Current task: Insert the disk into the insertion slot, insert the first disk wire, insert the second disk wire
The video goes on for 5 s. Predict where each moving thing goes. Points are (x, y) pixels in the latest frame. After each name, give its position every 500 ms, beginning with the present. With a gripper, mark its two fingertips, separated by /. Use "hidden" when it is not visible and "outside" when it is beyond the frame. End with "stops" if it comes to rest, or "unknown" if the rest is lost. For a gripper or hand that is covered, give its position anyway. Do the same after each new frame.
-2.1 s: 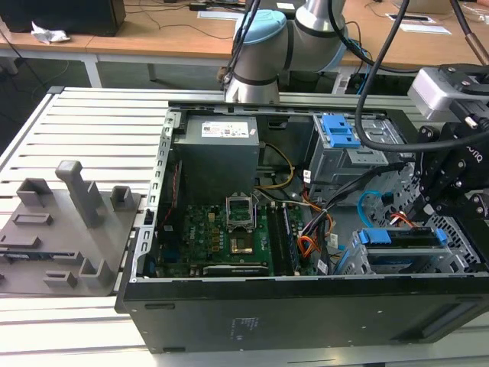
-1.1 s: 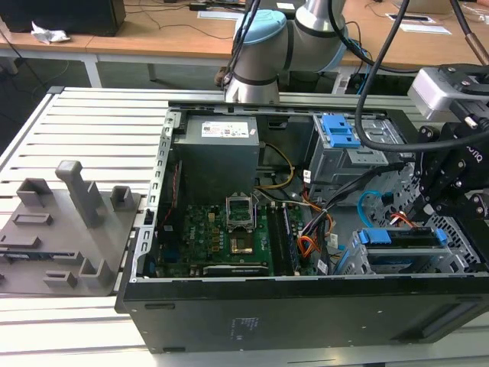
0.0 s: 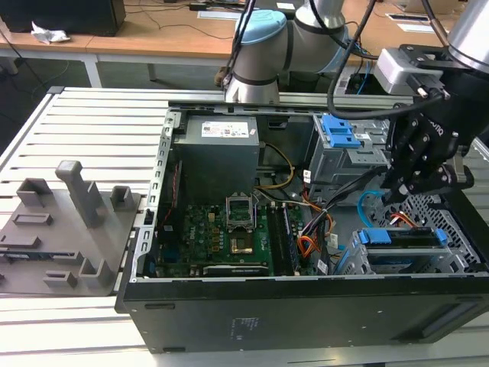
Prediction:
gripper: (390, 185)/(397, 197) (381, 187)/(389, 199) (381, 189)/(389, 200) (383, 192)/(387, 197) (383, 193)/(386, 196) (383, 193)/(386, 196) (385, 195)/(387, 198) (389, 203)/(391, 207) (390, 208)/(393, 212) (391, 208)/(393, 212) (399, 208)/(401, 212)

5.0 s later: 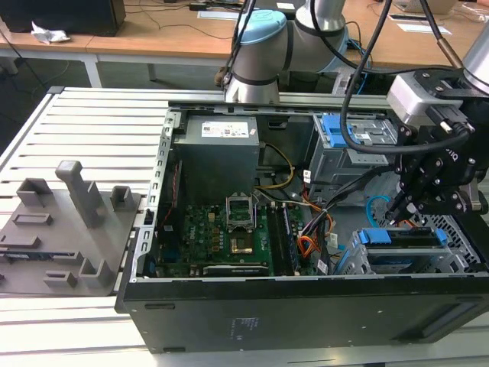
gripper: (399, 208)/(401, 212) (400, 209)/(402, 213) (400, 213)/(402, 217) (402, 217)/(404, 221) (405, 219)/(407, 223) (406, 221)/(408, 225) (406, 222)/(408, 226) (406, 222)/(408, 226) (406, 222)/(408, 227) stops

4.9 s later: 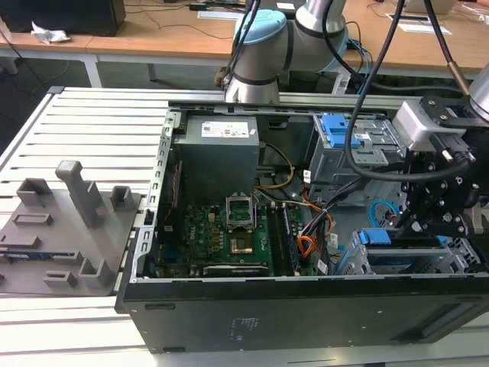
gripper: (404, 226)/(406, 230) (403, 223)/(407, 232) (406, 219)/(410, 228) (410, 214)/(415, 223) (415, 206)/(420, 216) (419, 201)/(424, 211) (419, 201)/(424, 210) (422, 205)/(422, 206) stops

